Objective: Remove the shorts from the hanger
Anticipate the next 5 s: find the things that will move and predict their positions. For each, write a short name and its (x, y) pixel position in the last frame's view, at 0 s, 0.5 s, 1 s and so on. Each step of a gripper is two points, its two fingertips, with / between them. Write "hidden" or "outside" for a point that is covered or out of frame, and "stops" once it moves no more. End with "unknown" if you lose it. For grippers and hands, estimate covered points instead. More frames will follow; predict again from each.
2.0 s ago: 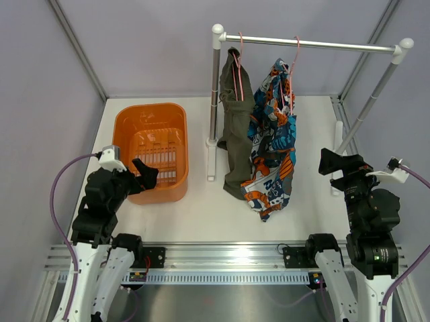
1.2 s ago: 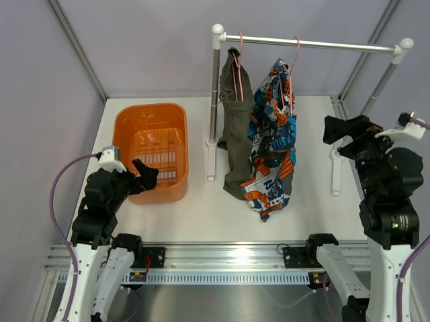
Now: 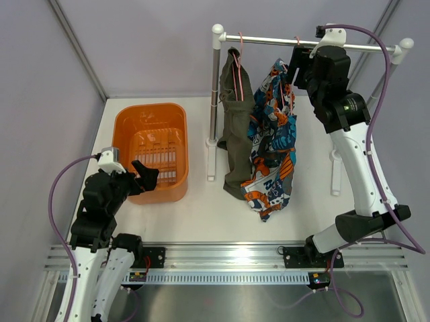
blue and orange patterned shorts: (272, 143) (272, 143) (275, 143) (273, 143) (288, 146) (284, 199) (279, 212) (276, 217) (273, 219) (274, 219) (277, 221)
pink wire hanger: (288, 84) (288, 84) (290, 84) (291, 84) (317, 105) (304, 171) (285, 187) (277, 190) (273, 188) (276, 189) (286, 190)
robot's left gripper: (135, 173)/(157, 170) (135, 173)/(157, 170) (136, 173)/(157, 170) (136, 173)/(158, 170) (138, 173)/(160, 170) (164, 171)/(182, 176) (225, 180)/(245, 195) (235, 172)/(259, 184) (236, 174)/(256, 182) (242, 174)/(242, 174) (245, 147)/(245, 147)
robot's right gripper: (290, 68)/(313, 70) (287, 68)/(304, 70) (289, 71)/(293, 71) (292, 71)/(292, 71) (322, 82)/(323, 82) (300, 160)/(300, 160) (283, 171)/(283, 171) (271, 175)/(271, 174) (265, 174)/(265, 173) (268, 173)/(268, 173) (279, 172)/(279, 172)

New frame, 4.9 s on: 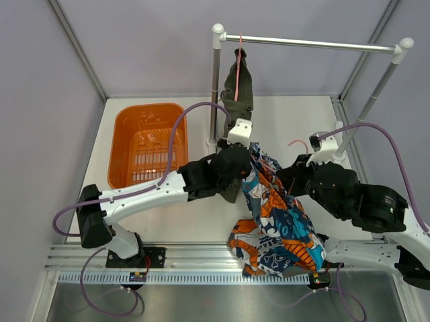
blue and orange patterned shorts: (276, 220) (283, 230) (285, 236) (281, 237) (234, 175) (109, 118) (85, 107) (150, 104) (133, 110) (147, 131) (152, 138)
pink wire hanger: (286, 190) (291, 191) (292, 185) (285, 174) (308, 154) (304, 146) (300, 146) (297, 148) (300, 152) (299, 147) (299, 139)
robot's left gripper: (243, 148)/(243, 148) (248, 159)/(248, 159) (261, 184)/(261, 184) (269, 213)/(269, 213) (193, 99)/(193, 99) (6, 1)/(6, 1) outside outside (117, 42)/(117, 42) (141, 123)/(141, 123) (159, 160)/(159, 160)
robot's right gripper: (278, 172)/(278, 172) (285, 175)/(286, 175) (290, 166)/(291, 166) (288, 145)/(288, 145) (313, 123)/(314, 123) (311, 115)/(311, 115) (305, 114)/(306, 114) (298, 116)/(298, 116) (302, 120)/(303, 120) (300, 118)/(300, 118) (300, 110)/(301, 110)

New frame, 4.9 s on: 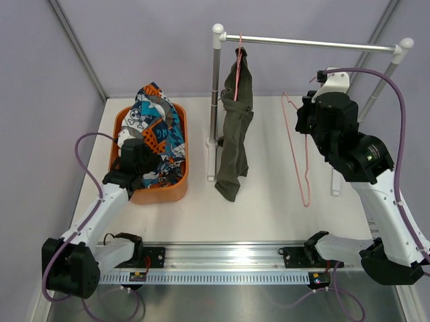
pink wire hanger: (298, 141) (302, 129) (298, 108) (294, 86) (289, 86) (292, 90) (294, 86) stops
robot's left gripper: (158, 157)/(158, 157) (151, 164)/(164, 153) (136, 153)/(159, 150) (131, 170)/(155, 171) (127, 173)/(152, 175) (128, 176)/(152, 176) (124, 175)/(149, 175) stops
robot's right gripper: (301, 111)/(301, 111) (304, 100)/(305, 100) (299, 79)/(299, 79) (293, 57)/(293, 56) (285, 60)/(285, 60) (290, 67)/(293, 67) (294, 70)/(307, 72) (266, 70)/(284, 70) (232, 74)/(250, 72) (232, 60)/(247, 58) (238, 60)/(248, 59)

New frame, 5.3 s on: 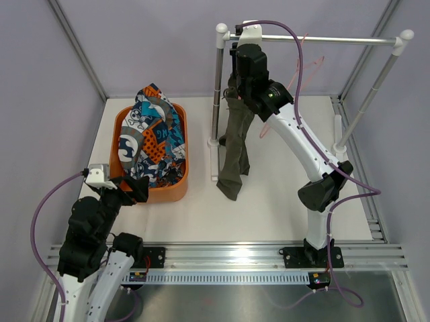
olive green shorts: (237, 125) (240, 125) (249, 129) (263, 146) (268, 184) (266, 207) (267, 208) (268, 209) (268, 209) (268, 208) (265, 204)
pink wire hanger: (241, 80) (243, 79) (254, 83) (267, 107) (268, 150) (257, 176) (261, 178) (263, 178) (264, 178) (262, 178) (261, 175)
robot's left gripper: (122, 176)/(147, 176) (122, 176)/(147, 175) (122, 176)/(147, 175) (123, 176)/(148, 175) (151, 163)/(172, 163) (205, 148)/(227, 153) (220, 152)/(243, 158) (228, 156)/(242, 159) (234, 156)/(248, 159) (236, 157)/(236, 157) (230, 148)/(230, 148)
robot's right gripper: (241, 59)/(248, 59) (245, 60)/(245, 60) (260, 55)/(260, 55) (269, 89)/(270, 89) (261, 131)/(261, 131) (251, 153)/(252, 153) (256, 155)/(257, 155) (260, 156)/(261, 156) stops

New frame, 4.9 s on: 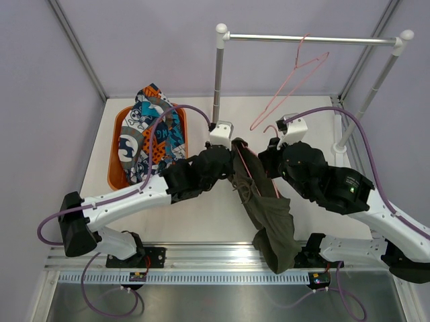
olive green shorts: (267, 207) (262, 195) (259, 191) (261, 193) (262, 207) (256, 221) (228, 179) (160, 104) (148, 91) (139, 101) (158, 141)
pink wire hanger: (261, 177) (259, 169) (260, 163) (263, 162) (268, 159) (273, 137) (277, 136) (277, 142) (277, 145) (277, 147) (275, 152)
robot's left gripper: (233, 153)/(233, 153) (228, 136)/(228, 136) (225, 129)/(225, 129) (230, 133)/(230, 133) (247, 157)/(247, 157) (244, 173)/(244, 173) (209, 110)/(209, 110) (121, 26)/(121, 26) (100, 8)/(100, 8) (89, 19)/(89, 19) (146, 99)/(146, 99)
robot's right gripper: (261, 154)/(261, 154) (261, 152)/(262, 152) (265, 152)/(265, 152) (267, 153)/(268, 153) (270, 146)/(270, 146) (279, 112)/(279, 112) (282, 112)/(283, 112) (281, 119)/(281, 119) (281, 122)/(281, 122) (280, 124)/(281, 124) (276, 129)/(276, 129)

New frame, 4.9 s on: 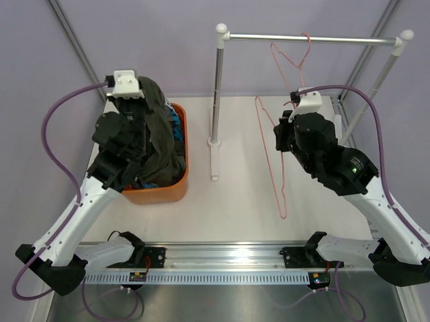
olive green shorts: (156, 138) (163, 152) stops
pink wire hanger: (275, 152) (275, 154) (275, 155) (275, 155) (276, 143) (276, 126) (270, 108) (259, 105) (243, 106) (245, 90) (253, 84)
robot's left gripper: (137, 79)/(137, 79) (159, 129)/(159, 129) (155, 151)/(162, 148) (138, 138)/(162, 127) (138, 131)/(165, 127) (134, 158)/(161, 159) (137, 169)/(163, 172) (139, 173)/(164, 177) stops
robot's right gripper: (277, 128)/(277, 128) (277, 130)/(278, 130) (277, 132)/(278, 132) (277, 132)/(278, 132) (271, 125)/(271, 125) (282, 101)/(282, 101) (274, 82)/(274, 82) (258, 84)/(258, 84) (241, 79)/(242, 79) (247, 61)/(248, 61) (258, 58)/(258, 58)

